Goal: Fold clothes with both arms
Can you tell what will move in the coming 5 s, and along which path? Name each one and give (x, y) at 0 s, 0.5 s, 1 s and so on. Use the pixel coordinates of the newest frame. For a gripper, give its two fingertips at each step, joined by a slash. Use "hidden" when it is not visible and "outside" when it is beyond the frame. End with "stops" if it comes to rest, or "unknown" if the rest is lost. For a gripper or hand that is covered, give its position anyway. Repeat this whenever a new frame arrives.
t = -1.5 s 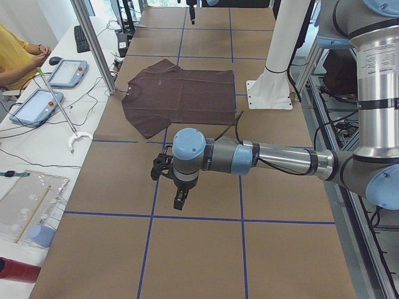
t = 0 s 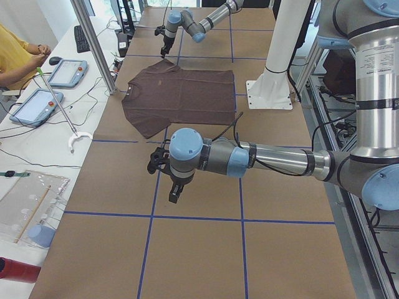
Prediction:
robot's left gripper: (175, 197)/(184, 176) (175, 197)/(184, 176) (175, 196)/(184, 175) (176, 196)/(185, 175) (177, 196)/(185, 175) (179, 193)/(187, 172) (178, 188)/(187, 167) (177, 182)/(185, 161) (173, 176)/(182, 156) (165, 157)/(173, 139) (160, 138)/(164, 124)
robot's right gripper: (163, 58)/(167, 53) (162, 60)/(166, 55) (163, 61)/(167, 57) (164, 60)/(166, 58) (164, 59)/(164, 59) (164, 65)/(164, 65) (158, 74)/(158, 74) (152, 69)/(152, 68) (149, 70)/(154, 65) (157, 69)/(163, 64) (167, 61)/(172, 57)

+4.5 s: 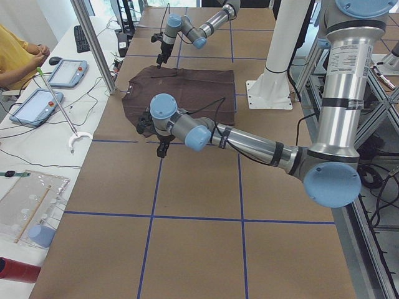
robot's left gripper: (164, 155)/(172, 138) (160, 137)/(163, 124) (146, 135)/(149, 124) (144, 139)/(147, 130) (145, 138)/(147, 131) (144, 137)/(145, 133) (144, 130)/(144, 130) (151, 111)/(151, 111) (150, 110)/(150, 110) (146, 108)/(146, 107) (147, 109)/(147, 106)
robot's right gripper: (158, 68)/(164, 63) (168, 61)/(173, 57) (172, 56)/(176, 52) (172, 56)/(176, 52) (172, 56)/(177, 52) (172, 56)/(177, 53) (173, 57)/(177, 53) (173, 57)/(177, 53) stops

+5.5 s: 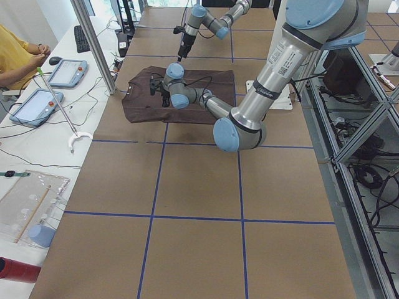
robot's left gripper: (163, 106)/(163, 96) (190, 100)/(188, 90) (195, 102)/(193, 92) (197, 106)/(194, 96) (197, 107)/(194, 97) (196, 108)/(194, 98) (197, 107)/(194, 97) (212, 106)/(209, 97) (232, 117)/(228, 110) (236, 122)/(232, 117) (236, 124)/(232, 119)
robot's right gripper: (179, 61)/(184, 58) (207, 65)/(213, 61) (224, 67)/(229, 63) (230, 72)/(235, 68) (230, 73)/(234, 70) (230, 72)/(232, 70) (231, 71)/(231, 71) (229, 68)/(230, 68) stops

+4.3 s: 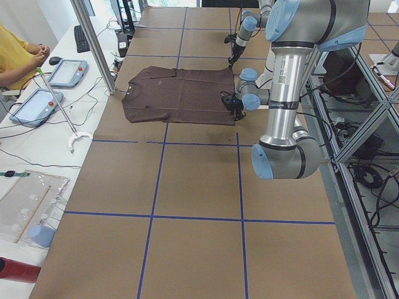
dark brown T-shirt: (179, 96) (179, 96) (179, 96) (180, 96) (182, 95) (185, 94) (185, 94) (184, 93) (181, 93) (176, 93) (171, 94)
robot's left gripper: (235, 121)/(231, 114) (236, 124)/(232, 118) (236, 125)/(232, 120) (235, 126)/(232, 122) (233, 123)/(233, 123) (235, 118)/(235, 118) (249, 106)/(249, 106) (227, 101)/(227, 100) (194, 101)/(194, 101) (171, 108)/(171, 108) (156, 111)/(156, 111)
robot's right gripper: (229, 68)/(229, 68) (229, 68)/(229, 68) (229, 68)/(229, 68) (229, 67)/(230, 67) (229, 67)/(230, 67) (232, 66)/(232, 66) (241, 60)/(242, 60) (223, 57)/(223, 57) (200, 59)/(200, 58) (181, 58)/(181, 58) (169, 62)/(169, 62)

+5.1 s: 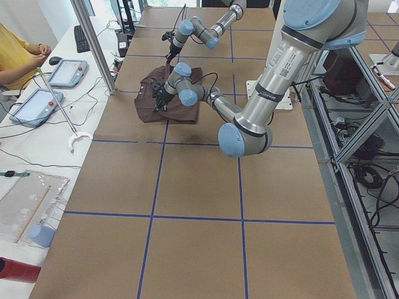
dark brown T-shirt: (170, 94) (169, 94) (168, 95) (168, 95) (168, 95) (168, 95) (168, 95) (168, 95) (170, 95) (174, 94) (204, 85)
robot's left gripper: (155, 111)/(155, 111) (150, 108)/(150, 108) (149, 113)/(149, 113) (149, 113)/(148, 112) (155, 110)/(155, 106) (160, 114)/(159, 110) (161, 113)/(160, 109) (162, 113)/(161, 109) (162, 113)/(161, 109) (162, 110)/(161, 107) (166, 105)/(164, 101)
robot's right gripper: (167, 62)/(168, 62) (163, 60)/(163, 60) (162, 62)/(162, 61) (162, 66)/(164, 64) (175, 66)/(178, 64) (195, 71)/(199, 68) (195, 70)/(199, 67) (194, 70)/(198, 68) (197, 70)/(197, 70) (205, 67)/(205, 67) (241, 64)/(241, 64)

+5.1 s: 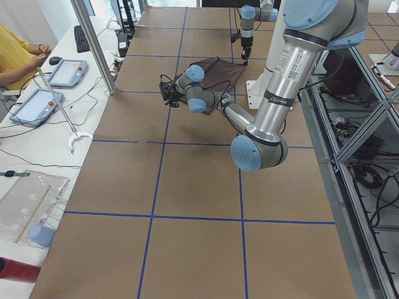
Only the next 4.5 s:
dark brown T-shirt: (209, 83) (215, 83) (220, 82) (220, 82) (220, 82) (220, 82) (218, 82) (217, 81) (205, 85) (192, 89)
robot's left gripper: (166, 104)/(165, 100) (182, 97)/(181, 93) (209, 100)/(207, 97) (222, 108)/(219, 104) (220, 110)/(218, 106) (219, 112)/(216, 108) (215, 110)/(215, 109) (205, 105)/(204, 104) (176, 100)/(176, 100) (148, 99)/(148, 98)
robot's right gripper: (248, 65)/(248, 65) (256, 67)/(257, 64) (224, 58)/(231, 56) (212, 58)/(219, 56) (210, 58)/(218, 57) (210, 59)/(218, 57) stops

